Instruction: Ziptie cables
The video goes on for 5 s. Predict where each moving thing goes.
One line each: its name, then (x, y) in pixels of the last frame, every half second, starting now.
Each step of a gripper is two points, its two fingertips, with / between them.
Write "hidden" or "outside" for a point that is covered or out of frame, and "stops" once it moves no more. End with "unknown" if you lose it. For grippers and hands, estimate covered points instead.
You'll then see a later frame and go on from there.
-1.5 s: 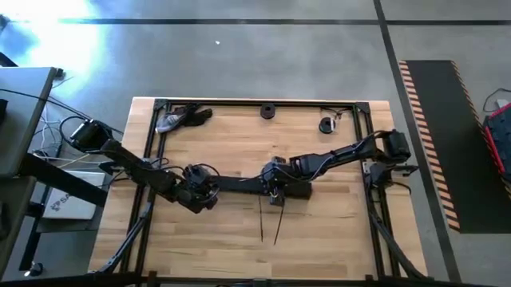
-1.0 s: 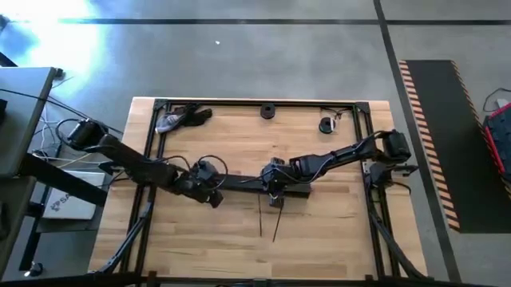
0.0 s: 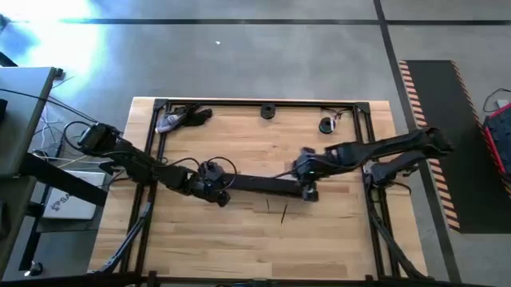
black cable duct with zip ties: (263, 186) (262, 186) (261, 186) (260, 187) (260, 187) (260, 189) (260, 192) (259, 198) stops
left gripper: (223, 188)/(222, 179) (237, 185)/(235, 179) (251, 182)/(248, 179) (258, 182)/(254, 180) (262, 182)/(257, 182) (261, 184)/(255, 184) (259, 186)/(253, 186) (257, 189)/(251, 189) (253, 197)/(247, 195) (242, 212)/(239, 209) (256, 206)/(252, 206)
right gripper: (302, 190)/(302, 182) (300, 203)/(300, 190) (298, 216)/(298, 199) (288, 218)/(289, 202) (273, 213)/(274, 202) (272, 210)/(273, 200) (274, 208)/(276, 198) (279, 206)/(280, 198) (309, 190)/(308, 183) (308, 184)/(306, 179) (305, 186)/(303, 179)

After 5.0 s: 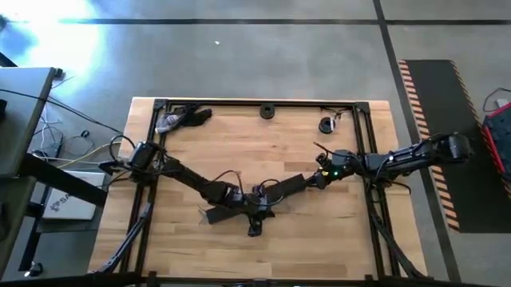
black cable duct with zip ties: (256, 199) (253, 195) (250, 191) (245, 185) (243, 181) (244, 178) (246, 173) (250, 166) stops
left gripper: (256, 206)/(252, 206) (255, 200)/(250, 201) (253, 195)/(248, 195) (251, 189)/(246, 189) (259, 189)/(254, 188) (271, 190)/(267, 186) (279, 190)/(275, 184) (281, 188)/(277, 182) (279, 190)/(275, 184) stops
right gripper: (305, 186)/(303, 179) (301, 186)/(299, 180) (298, 187)/(296, 180) (292, 186)/(291, 180) stops

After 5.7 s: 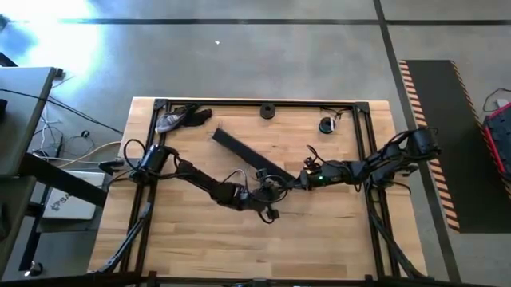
black cable duct with zip ties: (254, 160) (254, 159) (255, 159) (256, 160) (252, 167) (254, 172) (258, 179) (255, 179) (253, 179) (262, 173) (271, 167)
left gripper: (282, 188)/(277, 183) (282, 188)/(277, 183) (282, 188)/(277, 183) (278, 192)/(274, 187) (272, 199)/(269, 194) (248, 176)/(247, 166) (245, 179)/(245, 169) (247, 183)/(246, 174) (249, 187)/(247, 180) (252, 179)/(249, 173) (253, 171)/(250, 166)
right gripper: (288, 187)/(289, 181) (287, 187)/(288, 181) (287, 188)/(288, 182) (290, 187)/(291, 180) (290, 191)/(292, 184) (293, 200)/(295, 192) (296, 212)/(299, 200) (289, 212)/(291, 201) (283, 212)/(283, 202) (290, 208)/(290, 199) (301, 202)/(301, 193)

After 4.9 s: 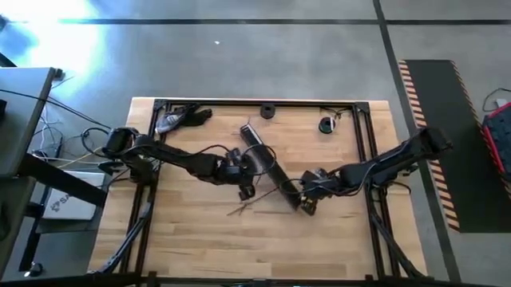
black cable duct with zip ties: (271, 167) (271, 167) (271, 167) (271, 167) (271, 167) (277, 167) (279, 167) (282, 167) (287, 167) (282, 210) (276, 208)
left gripper: (255, 170)/(252, 165) (245, 174)/(242, 169) (235, 179)/(233, 173) (228, 185)/(225, 176) (227, 186)/(224, 175) (235, 183)/(232, 171) (237, 181)/(233, 170) (242, 183)/(238, 173) (249, 189)/(244, 179) (239, 196)/(240, 187) (228, 192)/(230, 182)
right gripper: (299, 204)/(299, 195) (309, 194)/(308, 185) (319, 184)/(318, 175) (321, 179)/(319, 171) (320, 180)/(319, 171) (319, 181)/(317, 172) (318, 181)/(316, 172) (318, 181)/(316, 172) (318, 181)/(316, 172) (317, 180)/(316, 171) (322, 197)/(323, 188)

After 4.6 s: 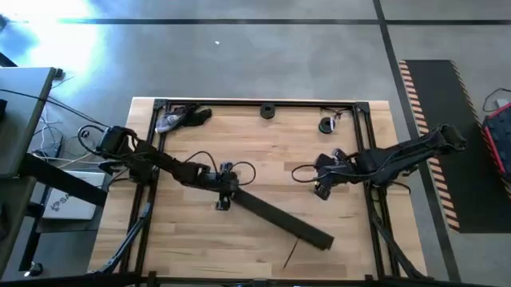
black cable duct with zip ties: (281, 218) (274, 206) (274, 203) (278, 203) (279, 202) (276, 200) (276, 199) (276, 199) (275, 197) (272, 196) (270, 196)
left gripper: (237, 197)/(240, 189) (225, 191)/(228, 180) (218, 193)/(217, 186) (230, 196)/(230, 183) (229, 195)/(229, 183) (231, 195)/(231, 183) (231, 195)/(231, 183) (229, 196)/(229, 184) (230, 196)/(230, 185) (225, 197)/(225, 184) (222, 196)/(222, 185)
right gripper: (317, 179)/(316, 171) (324, 202)/(325, 192) (327, 222)/(330, 211) (318, 221)/(321, 209) (323, 221)/(326, 209) (316, 216)/(319, 204) (318, 215)/(320, 203) (319, 214)/(321, 202) (314, 210)/(316, 198) (317, 208)/(318, 195) (319, 207)/(321, 195)

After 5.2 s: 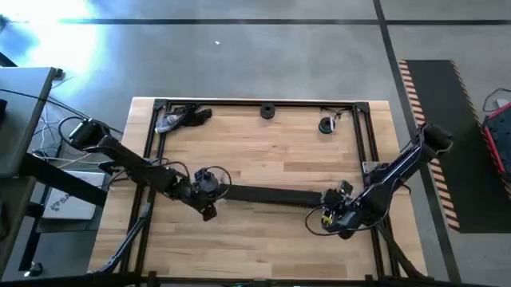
black cable duct with zip ties: (270, 195) (273, 199) (254, 195) (260, 197) (258, 200) (260, 200) (263, 198) (266, 190) (272, 181) (275, 177) (279, 173)
left gripper: (221, 195)/(221, 185) (230, 190)/(230, 182) (234, 167)/(232, 162) (259, 166)/(257, 161) (233, 204)/(231, 198) (211, 233)/(208, 227) (217, 233)/(212, 225) (226, 216)/(221, 208) (227, 201)/(223, 192) (229, 196)/(224, 190) (231, 191)/(224, 187)
right gripper: (320, 207)/(322, 195) (310, 223)/(313, 212) (298, 225)/(299, 214) (258, 230)/(261, 215) (274, 208)/(275, 196) (292, 186)/(290, 176) (303, 175)/(300, 166) (311, 172)/(308, 164) (319, 170)/(316, 161) (320, 167)/(317, 159) (321, 165)/(318, 156)

